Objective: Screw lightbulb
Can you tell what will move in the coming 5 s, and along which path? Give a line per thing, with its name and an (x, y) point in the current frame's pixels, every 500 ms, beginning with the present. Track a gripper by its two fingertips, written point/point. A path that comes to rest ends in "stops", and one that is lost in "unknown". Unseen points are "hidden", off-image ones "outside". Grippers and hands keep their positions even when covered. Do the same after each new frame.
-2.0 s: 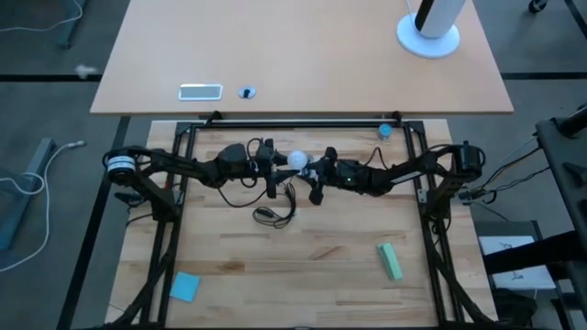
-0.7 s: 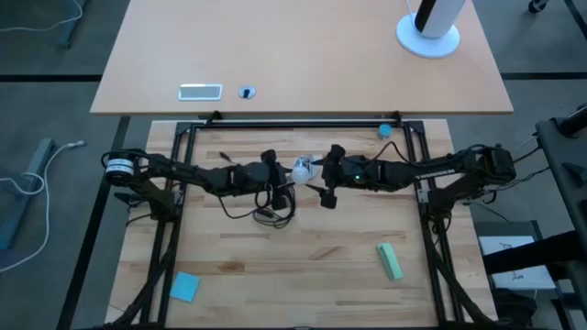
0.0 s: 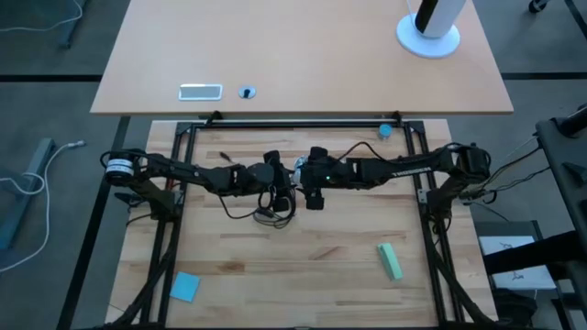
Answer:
white light bulb: (300, 171) (303, 164) (312, 150) (311, 145) (308, 146) hidden hidden (306, 152) stops
robot's left gripper: (296, 173)/(297, 182) (294, 173)/(296, 184) (292, 175)/(294, 183) (289, 167)/(291, 174) (282, 172)/(284, 177) stops
robot's right gripper: (296, 188)/(297, 169) (301, 183)/(301, 169) (311, 160)/(314, 148) (310, 154)/(313, 143) (309, 154)/(312, 143) (307, 156)/(310, 145) (306, 159)/(309, 148) (305, 161)/(308, 149) (305, 163)/(309, 148) (304, 161)/(308, 145) (303, 158)/(307, 141)

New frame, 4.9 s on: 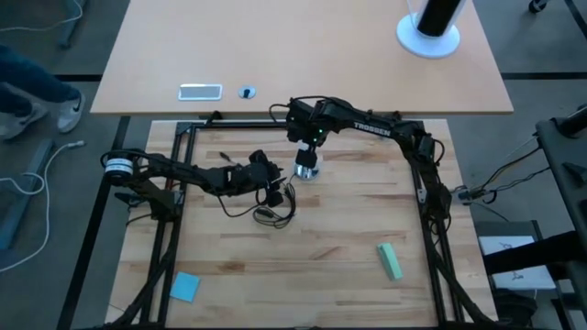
robot's left gripper: (282, 170)/(285, 177) (282, 171)/(284, 177) (279, 176)/(280, 178) (285, 173)/(285, 173) (285, 172)/(285, 173) (284, 172)/(284, 172) (277, 166)/(277, 167) (253, 139)/(255, 140) (258, 144)/(260, 146) (266, 155)/(267, 156) (280, 152)/(280, 153)
robot's right gripper: (303, 158)/(307, 142) (305, 150)/(310, 134) (314, 149)/(320, 134) (319, 150)/(327, 138) (317, 158)/(323, 148) (316, 156)/(320, 149) (318, 153)/(320, 151) stops

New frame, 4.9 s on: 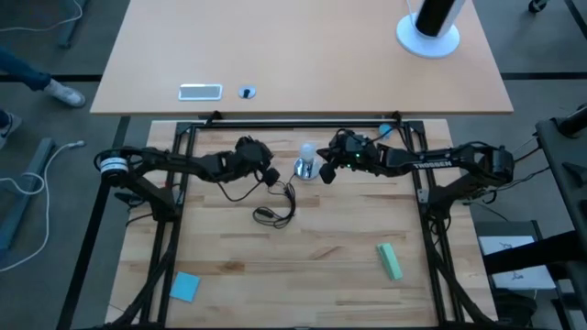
robot's left gripper: (271, 155)/(272, 156) (288, 154)/(288, 154) (297, 156)/(297, 156) (298, 154)/(298, 154) (291, 155)/(292, 155) (296, 153)/(296, 153) (294, 151)/(294, 151) (293, 155)/(293, 155) stops
robot's right gripper: (316, 152)/(317, 152) (322, 150)/(322, 150) (316, 153)/(316, 153) (314, 158)/(314, 158) (318, 154)/(318, 154) (314, 155)/(314, 155) (313, 162)/(313, 162) (316, 155)/(316, 155) (312, 160)/(312, 160) (315, 167)/(315, 167) (319, 156)/(319, 156)

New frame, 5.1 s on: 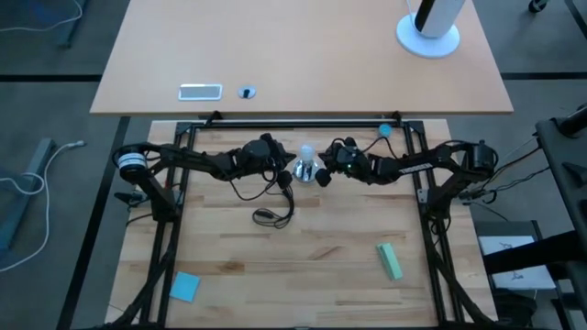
white light bulb: (307, 155) (306, 156) (306, 157) (305, 158) (305, 158) (305, 158) (305, 158) (305, 158) (305, 157) (301, 154) (268, 144)
robot's left gripper: (295, 156)/(295, 156) (296, 155)/(296, 155) (296, 155)/(296, 155) (295, 157)/(295, 157) (293, 158)/(293, 158) (295, 158)/(295, 158) (295, 158)/(295, 158) (295, 158)/(295, 158) (294, 158)/(294, 158) (293, 157)/(293, 157) (274, 156)/(274, 156)

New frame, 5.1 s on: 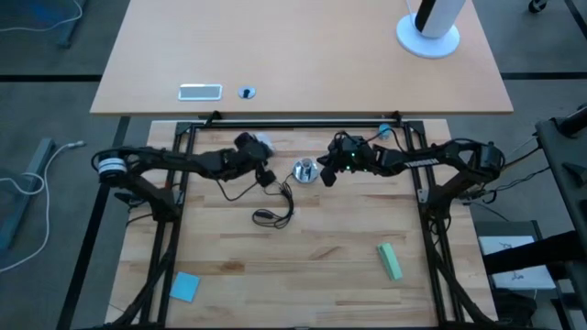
white light bulb: (263, 143) (261, 142) (261, 141) (261, 140) (261, 140) (261, 141) (256, 145) (246, 155) (239, 158) (237, 161) (236, 163)
robot's left gripper: (269, 154)/(269, 154) (250, 139)/(250, 139) (234, 142)/(234, 142) (234, 146)/(234, 146) (237, 149)/(237, 149) (242, 150)/(243, 150) (245, 149)/(246, 149) (245, 149)/(245, 149) (233, 153)/(233, 154) (235, 155)/(235, 155) (225, 154)/(225, 154)
robot's right gripper: (317, 160)/(317, 160) (303, 142)/(303, 142) (275, 131)/(276, 128) (265, 144)/(271, 135) (262, 147)/(270, 136) (263, 150)/(270, 140) (262, 149)/(268, 142) (253, 149)/(259, 142) (243, 159)/(249, 150) (242, 164)/(247, 156) (245, 167)/(249, 158)

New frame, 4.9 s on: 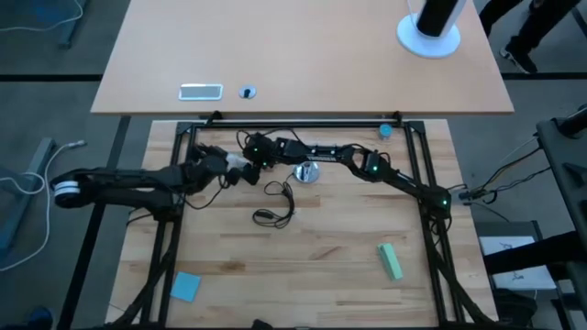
white light bulb: (236, 163) (236, 163) (236, 163) (237, 162) (238, 160) (238, 162) (246, 129) (276, 111) (298, 122) (304, 136) (300, 145)
robot's left gripper: (226, 153)/(226, 153) (222, 153)/(222, 153) (229, 156)/(229, 156) (236, 156)/(236, 156) (238, 148)/(239, 148) (240, 152)/(240, 152) (240, 155)/(240, 155) (232, 164)/(232, 164) (252, 157)/(252, 157) (255, 141)/(255, 141) (272, 140)/(272, 140)
robot's right gripper: (244, 167)/(249, 158) (243, 171)/(246, 162) (243, 169)/(244, 161) (246, 171)/(248, 164) (244, 165)/(246, 159) (241, 165)/(242, 160) (249, 134)/(249, 127) (282, 116)/(283, 109) (301, 131)/(302, 125) (305, 146)/(306, 140) (301, 156)/(302, 150)

